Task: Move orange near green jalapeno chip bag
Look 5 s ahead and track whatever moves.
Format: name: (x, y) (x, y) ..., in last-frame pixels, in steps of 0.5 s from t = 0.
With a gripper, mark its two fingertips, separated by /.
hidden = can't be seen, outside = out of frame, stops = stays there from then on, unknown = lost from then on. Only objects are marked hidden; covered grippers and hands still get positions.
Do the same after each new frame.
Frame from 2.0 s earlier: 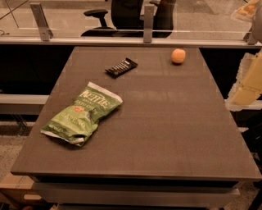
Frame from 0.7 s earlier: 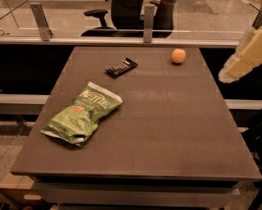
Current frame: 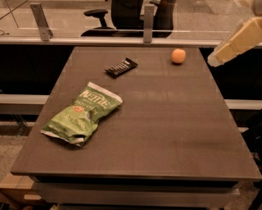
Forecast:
robot gripper: (212, 62)/(236, 2) (210, 61)/(233, 1) (208, 54)/(232, 0) (200, 48)/(222, 3) (192, 46)/(212, 8) (187, 51)/(210, 17) (181, 56)/(209, 27) (179, 58)/(207, 32) (179, 59)/(204, 34) (179, 60)/(200, 36) (179, 62)/(198, 39)

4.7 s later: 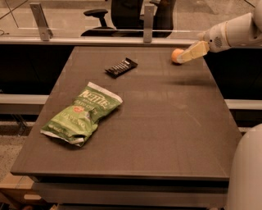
orange: (178, 56) (178, 56) (178, 56) (178, 56) (177, 56) (176, 57) (174, 57) (173, 57) (172, 56) (171, 54) (170, 52)
robot gripper: (179, 60)/(199, 36) (179, 64)/(197, 40) (179, 68)/(195, 43) (176, 66)/(189, 46) (173, 64)/(183, 49) (171, 63)/(179, 51) (170, 62)/(176, 52) (169, 62)/(175, 52) (169, 61)/(174, 51) (168, 60)/(173, 49) (167, 59)/(172, 47)

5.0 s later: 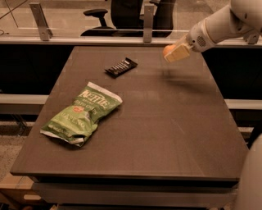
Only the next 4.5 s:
orange: (170, 52) (168, 57) (164, 66) (159, 76) (154, 85) (149, 93) (144, 100) (137, 104) (128, 107) (127, 107)
robot gripper: (167, 59)/(172, 47) (164, 65)/(170, 51) (160, 74)/(166, 59) (155, 85)/(161, 69) (150, 94)/(156, 77) (145, 102)/(151, 85) (141, 110)/(146, 91) (134, 114)/(138, 95) (126, 117)/(129, 98) (126, 118)/(129, 99)

